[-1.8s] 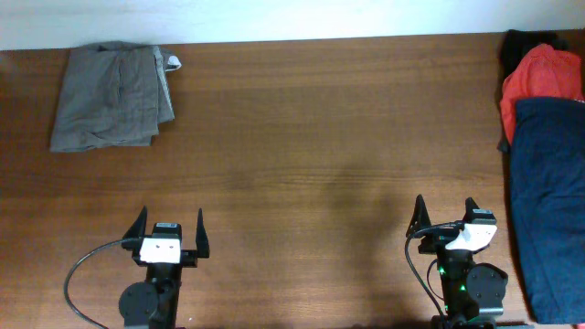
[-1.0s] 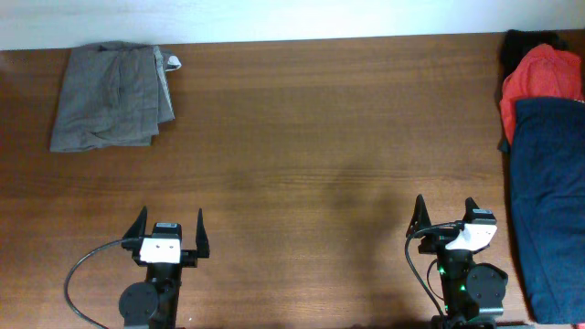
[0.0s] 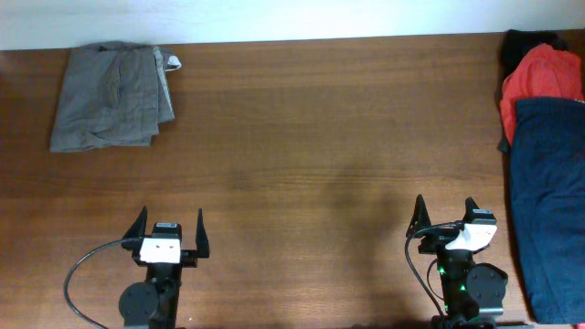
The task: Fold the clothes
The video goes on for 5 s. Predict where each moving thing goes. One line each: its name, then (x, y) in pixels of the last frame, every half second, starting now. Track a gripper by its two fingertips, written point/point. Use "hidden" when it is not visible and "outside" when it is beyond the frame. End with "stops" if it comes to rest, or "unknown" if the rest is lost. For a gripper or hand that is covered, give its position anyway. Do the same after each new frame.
robot's right gripper: (421, 197)/(467, 200) (421, 197)/(467, 199) (410, 198)/(450, 198) (436, 185)/(484, 180) (489, 121)/(546, 143) (523, 87)/(574, 106) (518, 106)/(561, 122) (513, 106)/(555, 120) (507, 108)/(549, 122) (510, 108)/(552, 122) (509, 113)/(550, 127)

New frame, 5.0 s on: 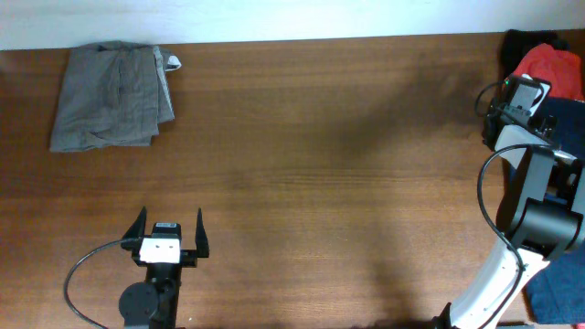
navy blue shorts: (555, 208) (555, 208) (555, 208) (560, 204) (522, 183) (434, 170) (364, 173) (329, 183) (320, 186) stops
robot's right gripper: (509, 113)/(550, 127) (520, 120)/(552, 132) (531, 124)/(546, 130) (556, 114)/(556, 114) (484, 92)/(484, 92) (348, 96)/(349, 96) (264, 147)/(265, 147) (231, 172)/(236, 171) (248, 158)/(273, 155) (373, 178)/(387, 183) (375, 201)/(381, 203)

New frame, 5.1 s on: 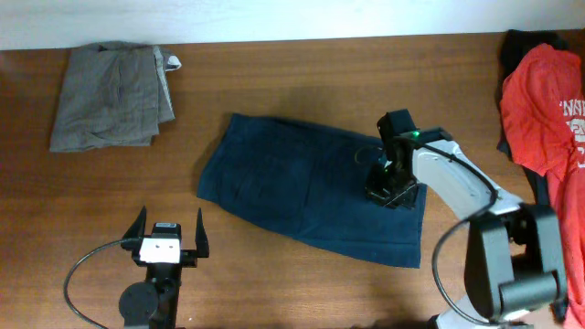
navy blue shorts: (320, 187) (320, 187) (320, 186) (320, 185) (320, 185) (320, 185) (320, 185) (322, 181) (324, 177) (326, 173) (329, 170)
robot's right gripper: (375, 202)/(378, 203) (372, 207)/(374, 208) (383, 175)/(385, 176) (386, 158)/(387, 159) (403, 142)/(425, 152) (412, 151)/(445, 160) (407, 152)/(431, 163) (412, 155)/(419, 158) (418, 125)/(418, 125) (407, 115)/(423, 125) (424, 88)/(454, 105)

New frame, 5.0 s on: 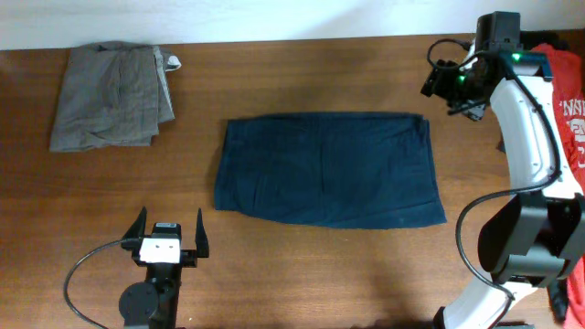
robot's left gripper: (146, 209)/(197, 210) (146, 209)/(197, 210) (146, 209)/(197, 210) (146, 209)/(197, 210) (146, 209)/(197, 210) (146, 209)/(197, 210) (145, 208)/(196, 209) (138, 193)/(197, 200) (140, 125)/(195, 136) (177, 122)/(216, 129) (195, 144)/(225, 144)
robot's right gripper: (424, 88)/(454, 105) (463, 131)/(506, 155) (510, 149)/(559, 183) (527, 159)/(576, 195) stops

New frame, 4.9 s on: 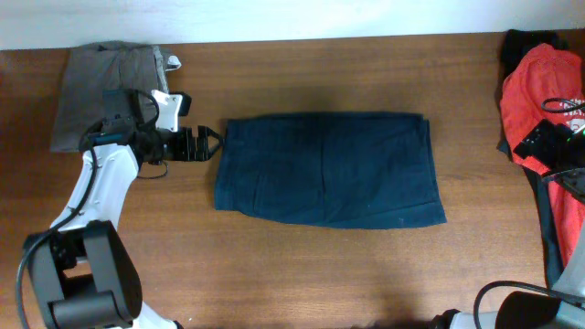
navy blue shorts: (329, 170) (329, 170) (329, 170) (324, 169) (310, 168) (297, 167) (257, 161) (210, 153) (214, 149) (224, 144) (229, 137)
robot's left gripper: (192, 140)/(223, 141) (203, 163)/(231, 159) (209, 168)/(235, 163) (224, 166)/(250, 163) (238, 173)/(238, 173) (215, 163)/(215, 163) (166, 156)/(166, 156) (125, 136)/(125, 136) (145, 123)/(145, 123) (169, 112)/(169, 112) (170, 102)/(170, 102)

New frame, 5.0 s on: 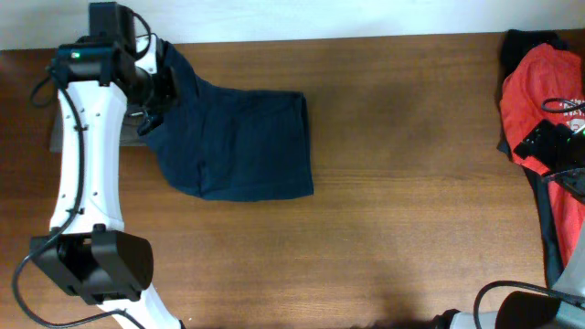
navy blue shorts: (229, 137) (241, 130) (243, 135) (244, 141) (218, 141) (230, 128) (254, 125) (270, 123) (276, 124) (282, 125) (285, 125)
robot's left gripper: (170, 102)/(170, 102) (195, 91)/(195, 91) (205, 94)/(205, 94) (171, 119)/(171, 119) (150, 104)/(150, 104) (188, 83)/(188, 83) (218, 78)/(218, 78) (240, 86)/(240, 86) (265, 82)/(265, 82) (285, 92)/(289, 91) (242, 91)/(274, 85)

